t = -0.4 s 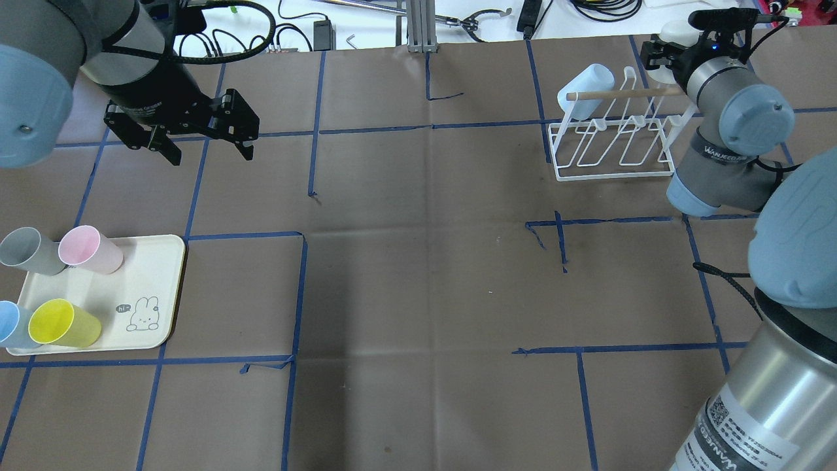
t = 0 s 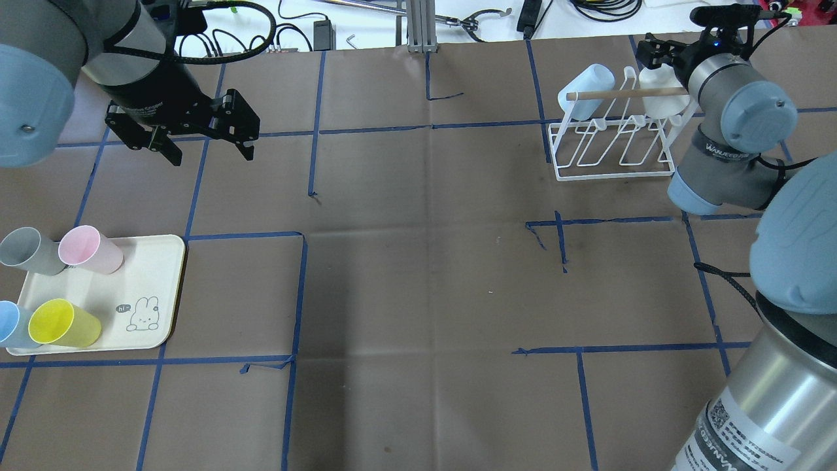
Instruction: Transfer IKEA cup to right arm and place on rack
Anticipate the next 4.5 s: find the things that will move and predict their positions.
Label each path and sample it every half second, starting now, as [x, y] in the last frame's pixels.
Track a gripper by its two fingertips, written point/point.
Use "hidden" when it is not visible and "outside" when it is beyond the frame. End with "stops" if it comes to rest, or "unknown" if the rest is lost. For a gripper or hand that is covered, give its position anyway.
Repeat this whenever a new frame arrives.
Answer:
robot's right gripper: [650, 38]/[700, 36] [657, 19]/[711, 17] [664, 21]/[720, 22] [654, 35]/[712, 37] [641, 86]/[707, 90] [596, 145]/[669, 143] [586, 161]/[659, 157] [579, 170]/[651, 167] stops

